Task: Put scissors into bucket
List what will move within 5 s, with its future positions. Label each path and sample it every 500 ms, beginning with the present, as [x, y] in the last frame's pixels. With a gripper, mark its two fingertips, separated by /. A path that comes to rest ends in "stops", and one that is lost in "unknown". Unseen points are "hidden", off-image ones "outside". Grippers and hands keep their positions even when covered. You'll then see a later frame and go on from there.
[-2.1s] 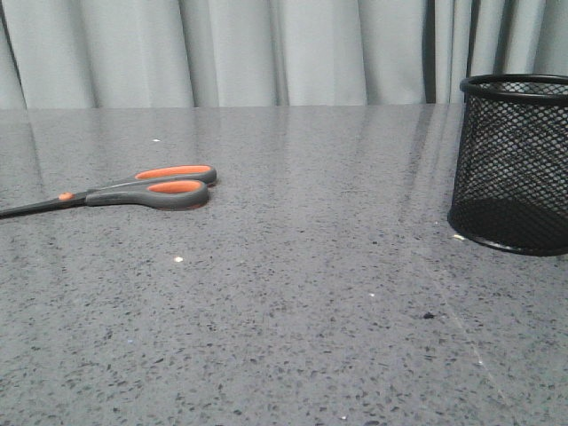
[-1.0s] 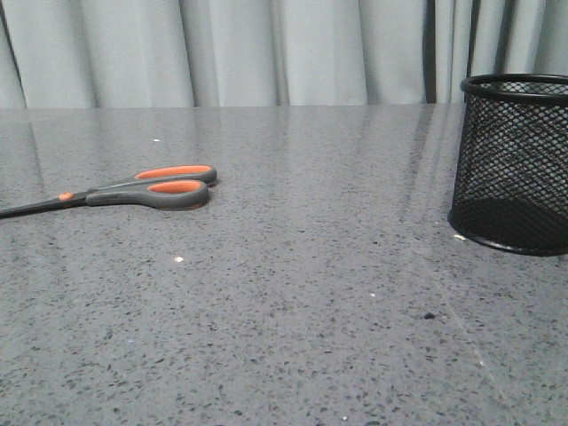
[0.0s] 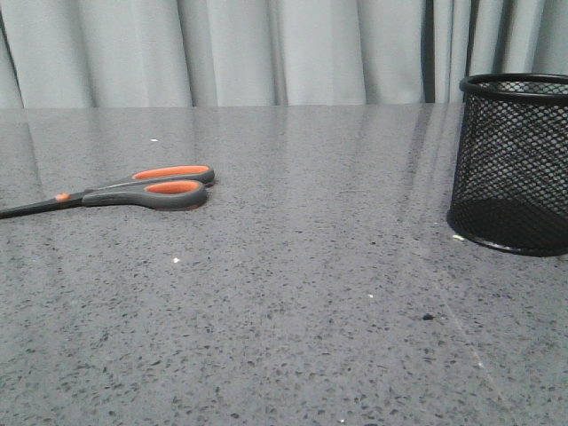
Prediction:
grey and orange scissors: [114, 193] [114, 193] [114, 193] [114, 193] [112, 190] [112, 186] [119, 187] [123, 171] [126, 129] hidden hidden
robot's left gripper: outside outside outside [136, 178]/[131, 205] [145, 211]/[140, 237] [140, 218]/[139, 240] [150, 232]/[148, 252] [144, 237]/[136, 253] [143, 209]/[138, 223] outside outside

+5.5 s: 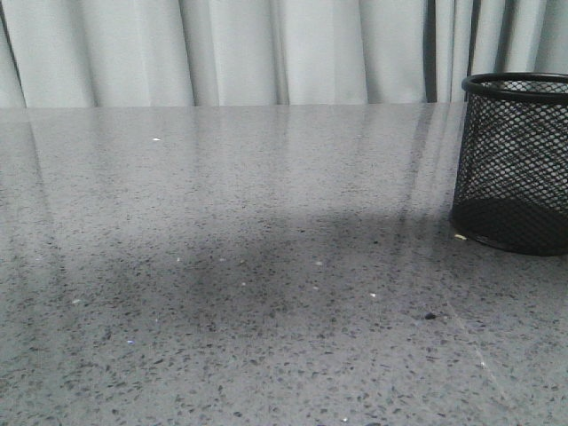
grey and orange scissors: hidden hidden hidden [541, 36] [535, 81] [556, 131] stops

